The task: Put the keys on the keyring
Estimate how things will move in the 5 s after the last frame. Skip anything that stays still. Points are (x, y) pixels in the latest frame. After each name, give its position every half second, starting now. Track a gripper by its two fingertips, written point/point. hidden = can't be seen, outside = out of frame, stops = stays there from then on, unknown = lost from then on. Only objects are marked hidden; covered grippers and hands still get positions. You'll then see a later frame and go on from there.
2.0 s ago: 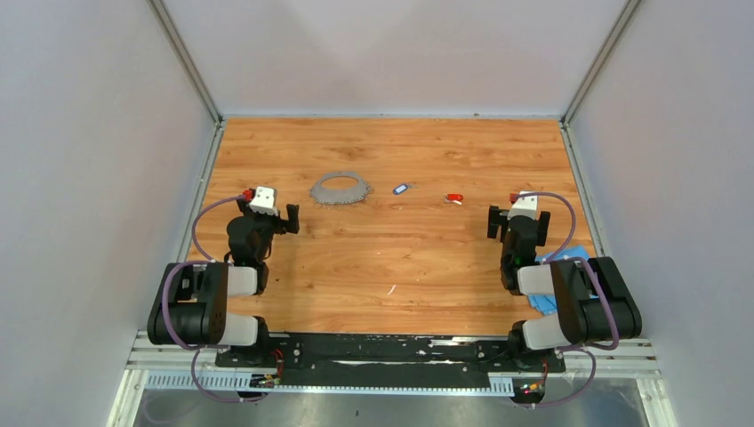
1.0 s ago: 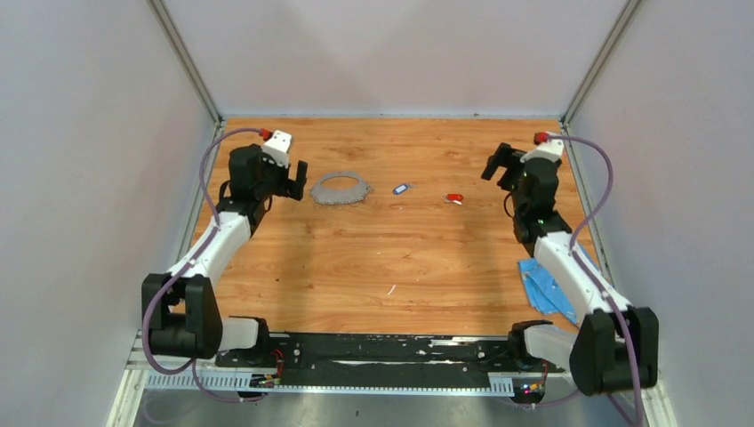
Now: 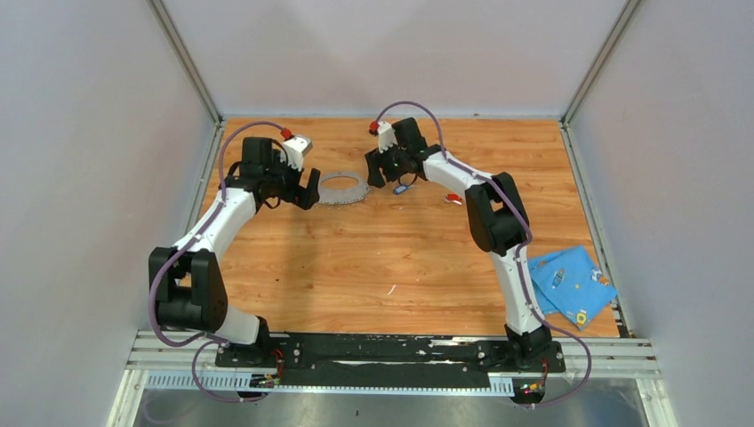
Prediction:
grey metal keyring plate: (341, 189) (341, 189) (341, 189) (341, 189) (341, 189) (341, 189) (341, 189) (341, 189) (345, 189) (349, 199) (359, 226)
robot's left gripper: (291, 183)/(317, 197) (295, 185)/(320, 200) (294, 186)/(319, 202) (296, 187)/(320, 204) (297, 186)/(316, 213) (301, 194)/(318, 220) (302, 195)/(318, 221) (303, 193)/(319, 219) (304, 191)/(318, 217) (308, 194)/(319, 223) (319, 196)/(335, 223)
robot's right gripper: (369, 183)/(382, 174) (368, 189)/(378, 182) (366, 187)/(368, 185) (362, 189)/(362, 189) (351, 182)/(364, 171) (365, 191)/(376, 183) (366, 192)/(373, 186) (369, 191)/(371, 190) (369, 195)/(369, 195) (360, 189)/(360, 189) (343, 203)/(343, 203)

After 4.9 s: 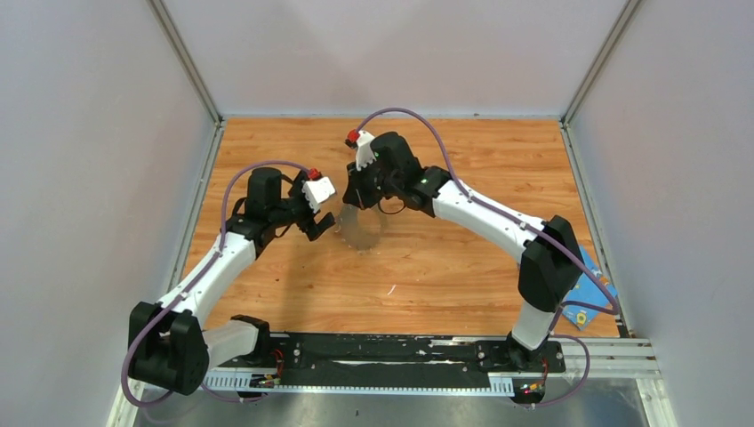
grey metal keyring plate: (360, 225) (350, 228) (351, 226) (351, 230) (352, 233) (352, 236) (354, 239) (356, 242) (358, 244) stops
robot's left gripper: (319, 194)/(334, 222) (335, 213)/(345, 234) (342, 226)/(342, 226) (337, 217)/(337, 217) (336, 234)/(336, 234) (332, 239)/(332, 241) (321, 217)/(329, 254) (322, 240)/(324, 250) (322, 239)/(324, 250) (324, 236)/(327, 255) (315, 238)/(319, 261)
robot's right gripper: (343, 200)/(343, 200) (342, 211)/(342, 211) (341, 213)/(341, 213) (362, 219)/(374, 198) (368, 264)/(366, 228) (347, 246)/(347, 246) (351, 247)/(351, 247) stops

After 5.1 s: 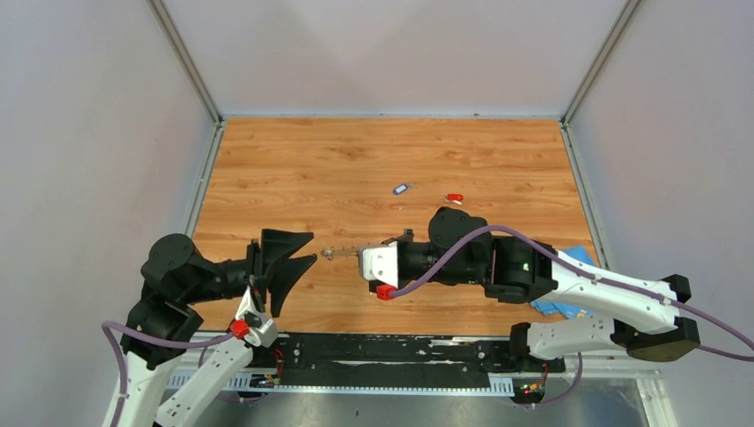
grey metal keyring plate: (359, 250) (362, 258) (364, 260) (363, 260) (362, 263) (363, 262) (362, 262) (350, 259) (328, 259) (343, 263) (325, 276)
robot's left gripper: (314, 237)/(317, 257) (319, 240)/(320, 250) (322, 248)/(322, 254) (325, 248)/(324, 252) (326, 247)/(326, 250) (325, 257)/(325, 258) (322, 260)/(322, 260) (326, 245)/(326, 245) (324, 253)/(324, 253) stops
robot's right gripper: (356, 253)/(356, 253) (358, 254)/(358, 254) (357, 253)/(357, 253) (357, 251)/(357, 251) (354, 253)/(354, 253) (353, 253)/(353, 253) (350, 251)/(350, 251) (347, 249)/(347, 249) (346, 247)/(346, 227) (339, 247)/(342, 227) (327, 254)/(330, 236)

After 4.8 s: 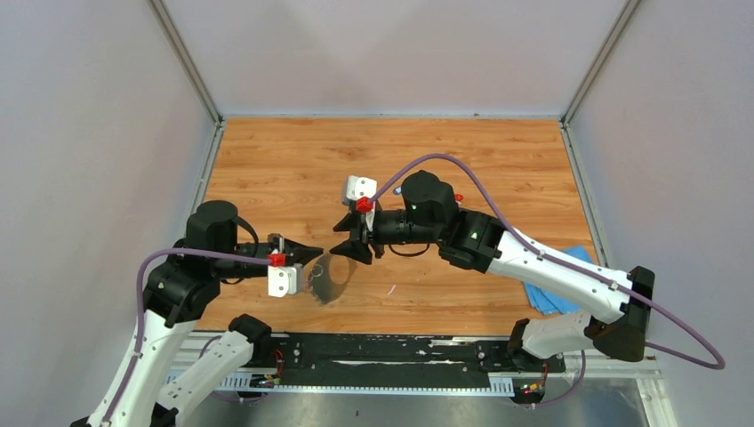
grey metal keyring plate: (332, 276) (311, 276) (326, 256) (333, 262) (341, 295) (334, 271) (336, 270) (334, 278) (329, 274) (329, 282) (332, 284)
robot's left gripper: (323, 251)/(323, 251) (321, 251)/(321, 251) (320, 251)/(320, 251) (321, 241)/(322, 267) (326, 249)/(326, 266) (333, 262)/(332, 269) (332, 265)/(332, 267) (331, 267)/(331, 268) (328, 264)/(328, 264) stops
robot's right gripper: (329, 250)/(332, 231) (321, 260)/(324, 244) (319, 254)/(320, 252) (322, 255)/(322, 255) (339, 265)/(339, 265) (335, 263)/(335, 263) (333, 266)/(333, 266) (331, 268)/(331, 268) (332, 270)/(332, 265) (333, 274)/(333, 254) (326, 273)/(326, 258)

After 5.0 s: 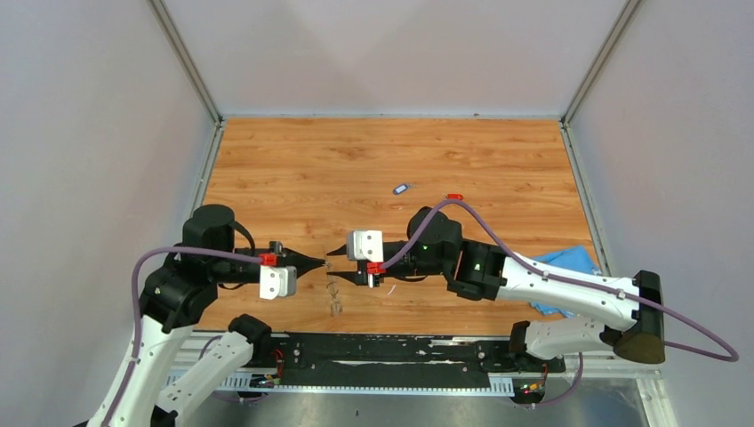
grey metal keyring plate: (332, 284) (335, 287) (336, 278) (331, 276) (333, 278) (333, 281) (331, 282) (334, 276) (339, 267) (345, 257) (347, 252)
robot's left gripper: (325, 263)/(325, 263) (326, 264)/(326, 264) (324, 260)/(324, 276) (326, 263)/(326, 271) (327, 266)/(327, 268) (327, 266)/(327, 268) (327, 264)/(327, 264) (324, 264)/(324, 264) (322, 269)/(322, 269) (333, 243)/(333, 243) (337, 238)/(337, 238)
robot's right gripper: (326, 273)/(326, 257) (325, 265)/(325, 260) (326, 264)/(326, 264) (325, 266)/(325, 266) (323, 266)/(323, 266) (323, 268)/(323, 268) (321, 272)/(321, 266) (336, 260)/(339, 239) (367, 238)/(377, 216) (414, 198)/(435, 191) (402, 183)/(413, 180)

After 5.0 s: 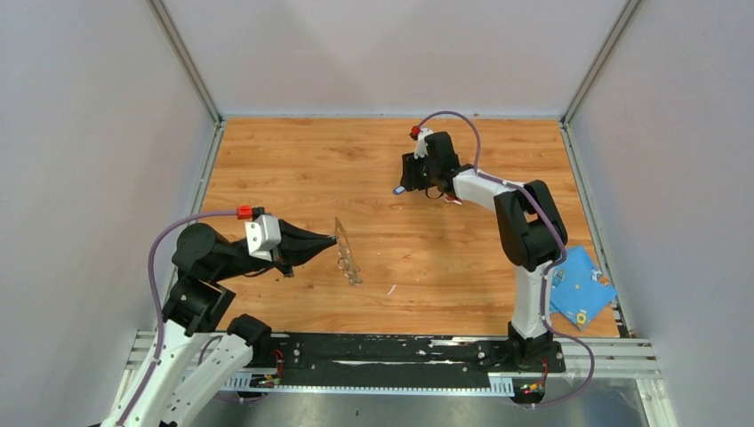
key with blue tag: (402, 188) (402, 188) (402, 188) (402, 193) (390, 207) (392, 255) (393, 266) stops
robot's right gripper: (402, 183)/(413, 180) (402, 184)/(413, 180) (403, 185)/(409, 183) (406, 188)/(406, 188) (398, 199)/(398, 199) (397, 250)/(397, 250) (396, 262)/(402, 254) (400, 262)/(407, 255) (398, 263)/(405, 256) stops

